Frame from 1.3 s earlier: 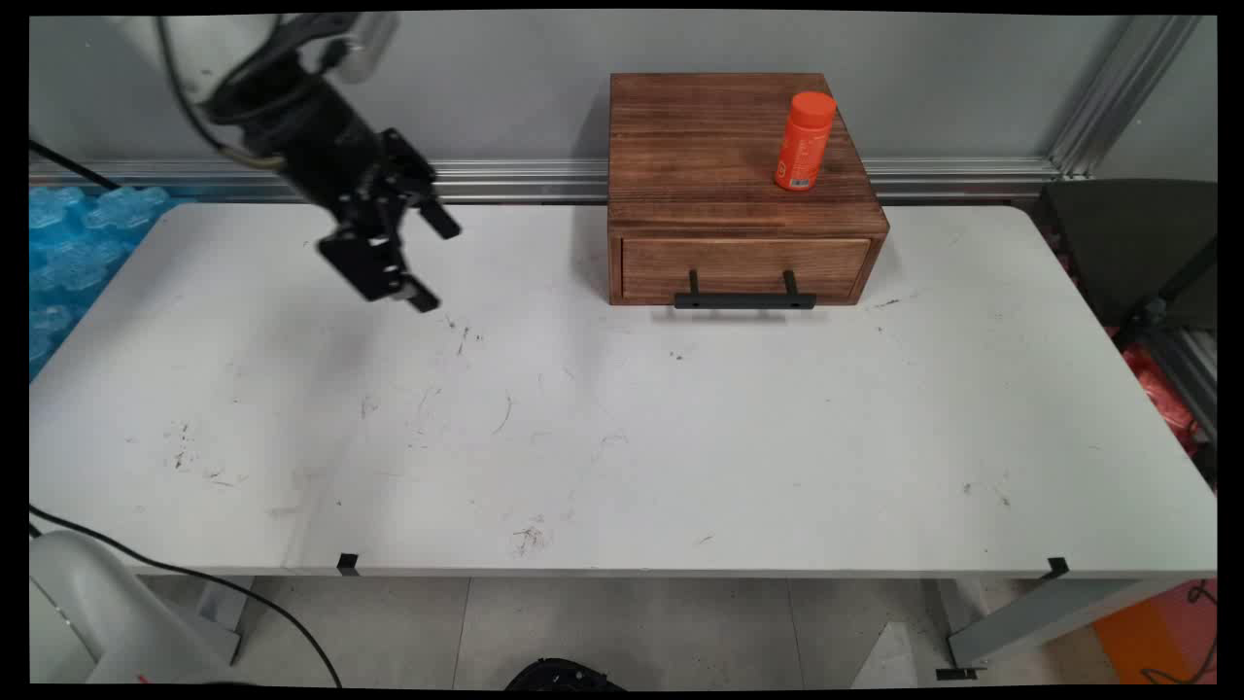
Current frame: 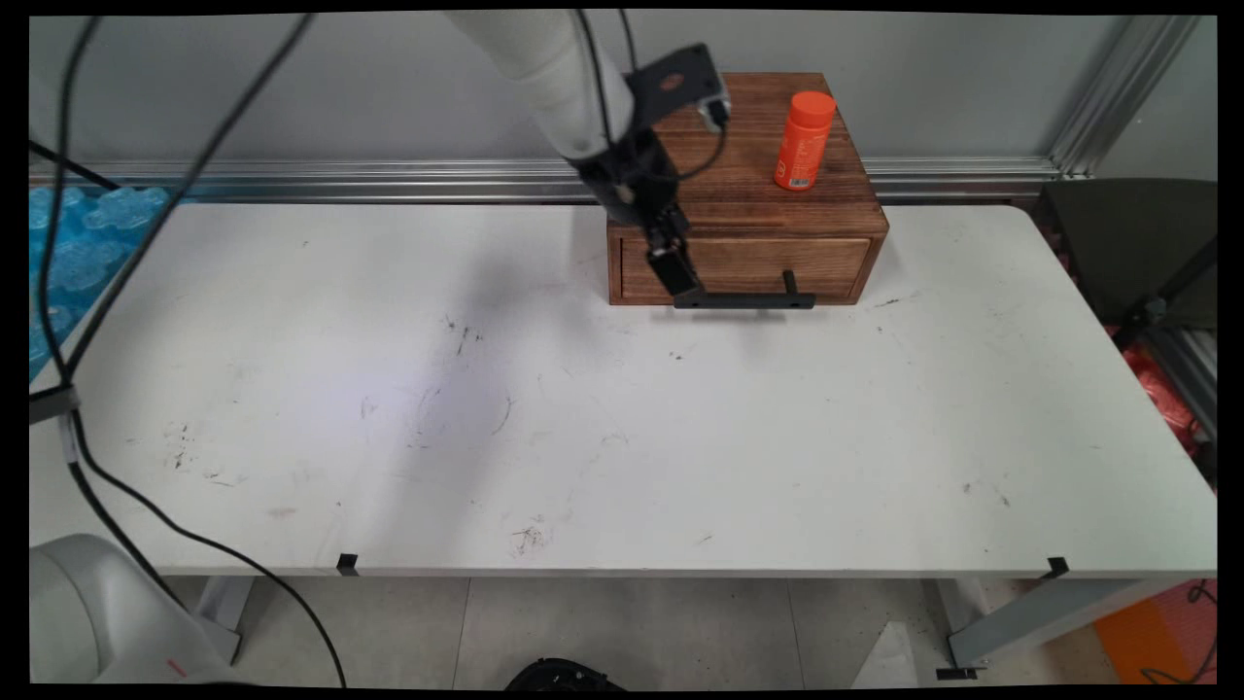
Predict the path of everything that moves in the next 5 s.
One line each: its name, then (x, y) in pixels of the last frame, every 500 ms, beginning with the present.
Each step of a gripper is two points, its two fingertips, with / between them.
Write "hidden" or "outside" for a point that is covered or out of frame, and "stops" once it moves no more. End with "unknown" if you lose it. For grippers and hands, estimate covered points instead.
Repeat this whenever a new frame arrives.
wooden drawer with black handle: (733, 214) (733, 214) (733, 214) (733, 214) (736, 224) (740, 238) (744, 260) (748, 282) (752, 305) (757, 327) (761, 344)
small blue box: hidden hidden hidden hidden hidden hidden hidden hidden (758, 278) (762, 297) (765, 312)
yellow and black toy: hidden hidden hidden hidden hidden hidden hidden hidden (762, 321) (766, 343) (769, 362)
black robot gripper: (694, 297)/(690, 239) (728, 320)/(719, 262) (762, 342)/(748, 286) (764, 358)/(748, 300) (762, 381)/(748, 318) (760, 408)/(748, 339) (757, 444)/(747, 369) (755, 480)/(745, 400) (755, 518)/(745, 432) (757, 557)/(747, 464) (758, 590)/(749, 490)

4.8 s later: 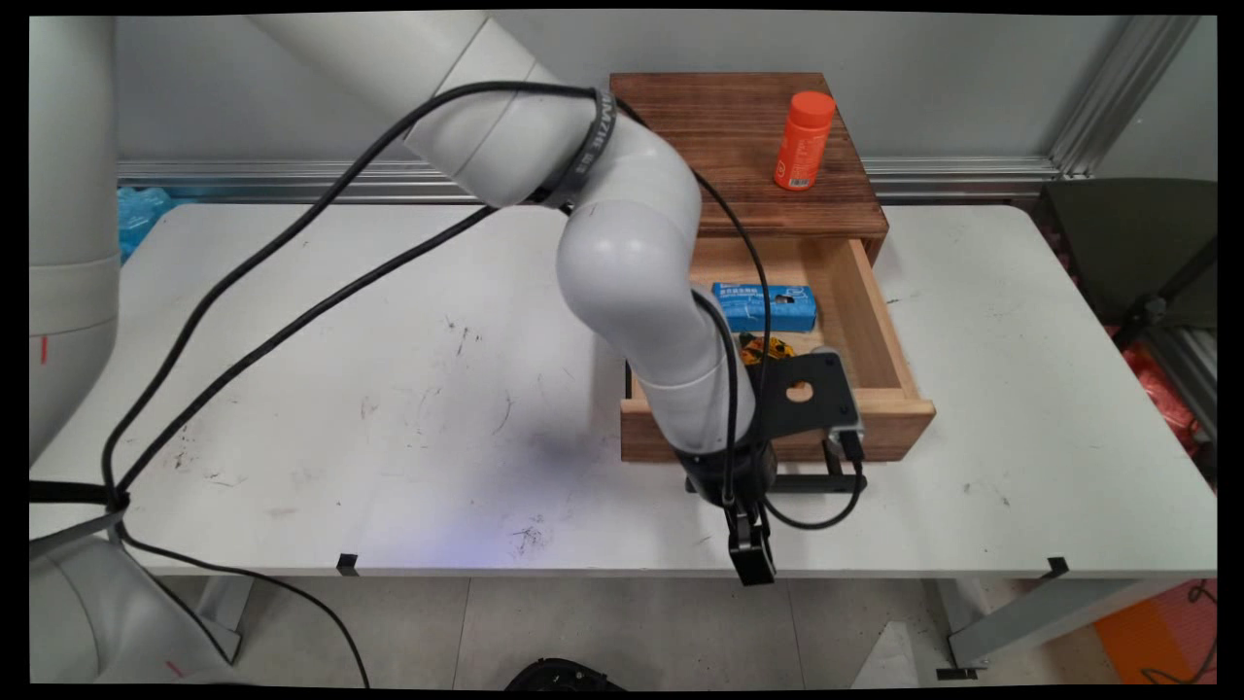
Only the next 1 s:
wooden drawer with black handle: (760, 338) (764, 353) (767, 364)
yellow and black toy: (768, 356) (771, 370) (773, 382)
black robot gripper: (758, 579)/(748, 482) (758, 605)/(750, 502) (755, 624)/(749, 519)

